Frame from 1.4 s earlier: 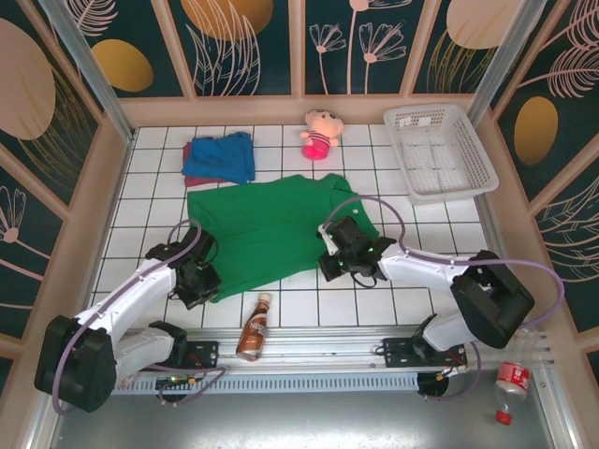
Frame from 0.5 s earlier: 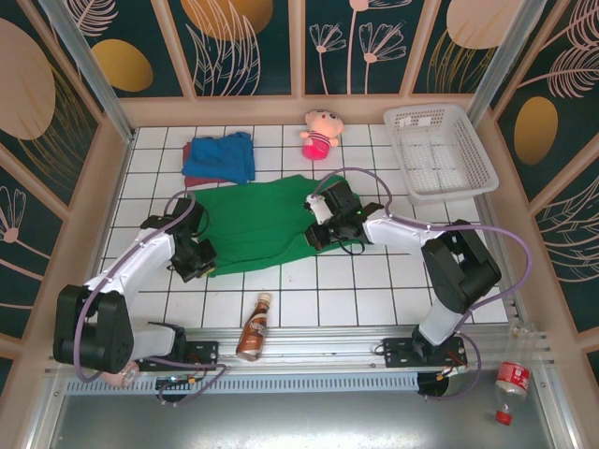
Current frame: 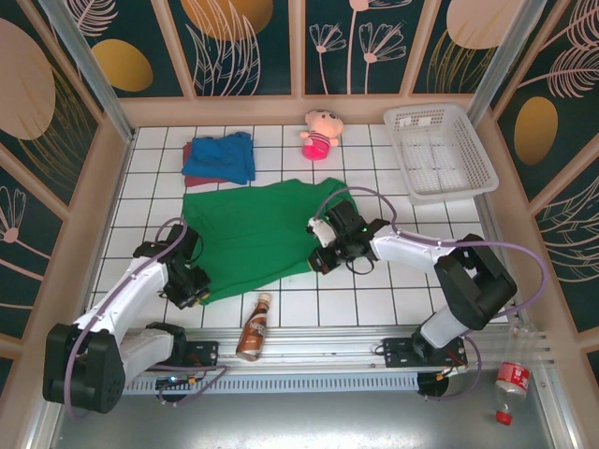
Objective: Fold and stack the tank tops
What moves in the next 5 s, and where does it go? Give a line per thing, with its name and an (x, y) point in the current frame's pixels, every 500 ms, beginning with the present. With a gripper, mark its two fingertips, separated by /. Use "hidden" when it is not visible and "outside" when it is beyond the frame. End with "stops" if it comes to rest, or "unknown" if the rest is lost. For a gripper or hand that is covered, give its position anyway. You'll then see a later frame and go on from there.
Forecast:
robot's left gripper: (200, 299)/(204, 296) (192, 304)/(203, 294) (194, 315)/(202, 301) (199, 305)/(201, 302) (194, 289)/(195, 288) (190, 276)/(192, 274) (189, 265)/(192, 262) (185, 264)/(195, 253) (185, 255)/(198, 239) (211, 276)/(224, 262) (207, 277)/(221, 265)
robot's right gripper: (311, 265)/(311, 265) (304, 269)/(304, 269) (302, 269)/(302, 269) (304, 270)/(304, 269) (301, 262)/(301, 262) (298, 251)/(298, 251) (298, 243)/(298, 243) (299, 239)/(301, 238) (300, 222)/(307, 220) (348, 250)/(359, 252) (350, 261)/(361, 265)

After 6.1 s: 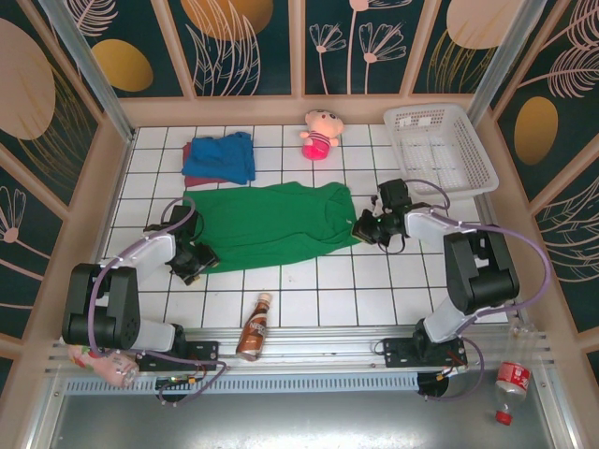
green tank top: (268, 225) (269, 225) (270, 224) (271, 224) (269, 224) (272, 227) (279, 232) (287, 237) stops
robot's left gripper: (196, 276)/(212, 265) (186, 276)/(202, 265) (194, 259)/(208, 246) (195, 259)/(209, 247) (189, 254)/(204, 243) (194, 251)/(209, 240) (202, 259)/(217, 248) (194, 219)/(212, 211) (205, 199)/(220, 195) (209, 193)/(216, 191) (215, 187)/(215, 187)
robot's right gripper: (354, 234)/(355, 235) (358, 229)/(366, 234) (349, 223)/(359, 228) (356, 224)/(364, 227) (361, 215)/(369, 218) (338, 226)/(346, 228) (354, 247)/(362, 250) (355, 207)/(370, 209) (356, 202)/(371, 201) (354, 200)/(369, 198) (321, 195)/(333, 192)

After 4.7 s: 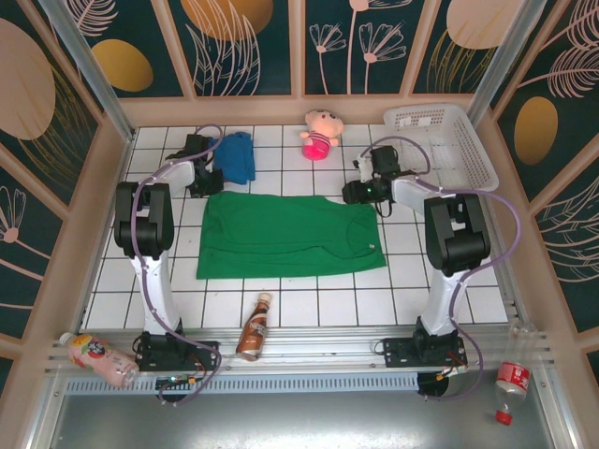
robot's left gripper: (214, 190)/(215, 190) (216, 185)/(217, 185) (217, 180)/(217, 180) (217, 180)/(217, 180) (216, 176)/(217, 176) (213, 190)/(214, 190) (205, 203)/(206, 203) (207, 207)/(207, 207) (212, 179)/(212, 179) (210, 205)/(210, 205) (209, 213)/(210, 213)
robot's right gripper: (346, 195)/(360, 193) (315, 193)/(325, 190) (309, 194)/(316, 192) (315, 193)/(315, 193) (317, 187)/(317, 187) (317, 208)/(317, 208) (320, 221)/(320, 221) (321, 221)/(321, 220) (324, 188)/(325, 188) (325, 211)/(325, 211) (325, 224)/(326, 223)

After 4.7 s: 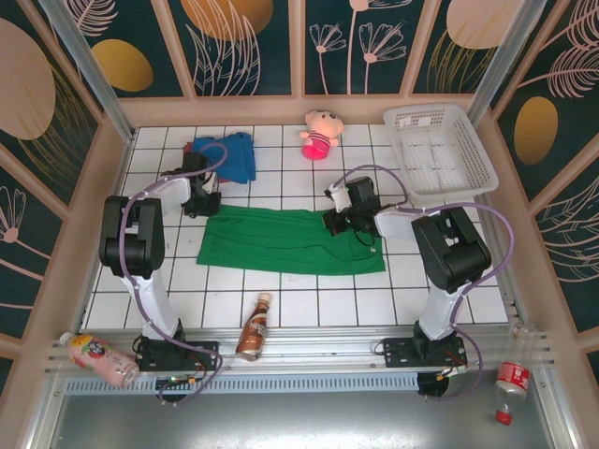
green tank top: (291, 240) (290, 240) (291, 241) (291, 240) (290, 241) (288, 244) (297, 242) (299, 242) (296, 240) (300, 228) (301, 225)
robot's left gripper: (210, 211)/(210, 211) (207, 214)/(211, 214) (198, 215)/(210, 215) (221, 203)/(234, 203) (226, 215)/(238, 215) (223, 218)/(235, 219) (225, 236)/(236, 236) (231, 224)/(243, 223) (229, 242)/(241, 242) (228, 248)/(240, 246) (213, 237)/(231, 233)
robot's right gripper: (326, 219)/(326, 219) (329, 221)/(333, 219) (356, 201)/(365, 201) (365, 204)/(377, 204) (370, 214)/(370, 214) (375, 235)/(376, 235) (372, 208)/(374, 208) (361, 194)/(373, 194) (342, 234)/(354, 236) (340, 200)/(351, 200) (318, 200)/(334, 195)

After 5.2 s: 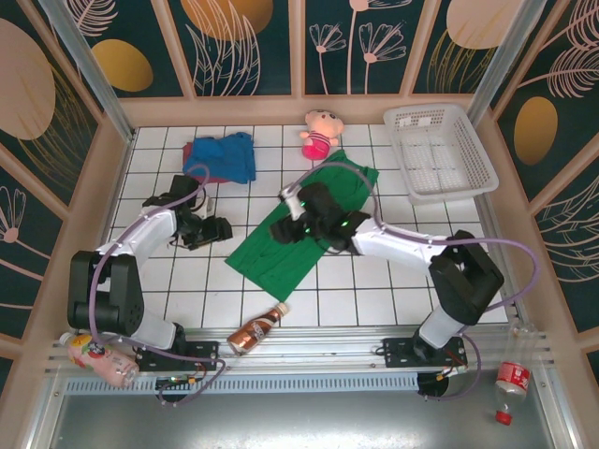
green tank top: (301, 225) (301, 226) (301, 226) (306, 221) (311, 214) (315, 209) (319, 205) stops
robot's left gripper: (209, 242)/(228, 236) (204, 240)/(223, 233) (204, 240)/(223, 234) (202, 221)/(221, 215) (206, 213)/(224, 207) (218, 218)/(235, 212) (246, 218)/(262, 213) (255, 216)/(269, 212) stops
robot's right gripper: (275, 227)/(290, 217) (245, 279)/(258, 264) (254, 270)/(254, 269) (249, 256)/(249, 256) (275, 227)/(275, 227) (295, 209)/(295, 209) (305, 204)/(305, 204) (309, 199)/(310, 199) (321, 191)/(329, 191) (289, 226)/(303, 217) (305, 221)/(309, 219)

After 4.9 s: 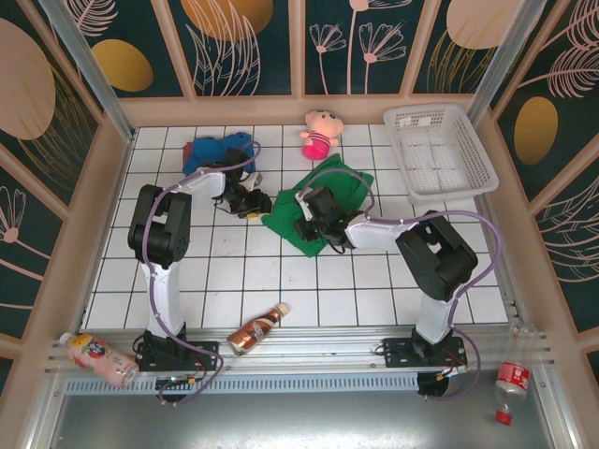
green tank top: (318, 204) (318, 204) (318, 205) (318, 205) (318, 206) (320, 207) (321, 208) (317, 212) (310, 218) (308, 214) (311, 213)
robot's left gripper: (258, 215)/(269, 213) (261, 216)/(269, 214) (265, 194)/(275, 192) (281, 194)/(290, 192) (292, 186)/(292, 186) (289, 178)/(295, 177) (263, 165)/(279, 165) (245, 179)/(263, 178) (233, 172)/(252, 170) (233, 165)/(252, 164) (248, 175)/(265, 173)
robot's right gripper: (300, 225)/(309, 220) (334, 221)/(336, 221) (342, 218)/(352, 220) (322, 221)/(331, 221) (324, 234)/(332, 234) (319, 242)/(330, 239) (284, 248)/(297, 233) (297, 237)/(298, 237) (271, 244)/(272, 243) (299, 201)/(299, 201) (316, 196)/(318, 196)

